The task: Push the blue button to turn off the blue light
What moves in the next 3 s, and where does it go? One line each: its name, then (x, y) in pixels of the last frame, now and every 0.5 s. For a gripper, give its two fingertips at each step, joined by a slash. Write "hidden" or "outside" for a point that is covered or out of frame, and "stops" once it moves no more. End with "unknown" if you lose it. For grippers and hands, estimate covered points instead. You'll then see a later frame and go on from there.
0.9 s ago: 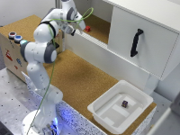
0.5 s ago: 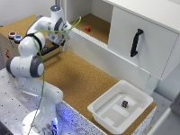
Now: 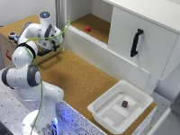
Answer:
gripper: (57, 43)/(48, 39) (39, 37)/(28, 38) (30, 33)/(20, 37) (22, 27)/(13, 32) (19, 26)/(12, 29) (15, 28)/(14, 29) (18, 31)/(18, 31)

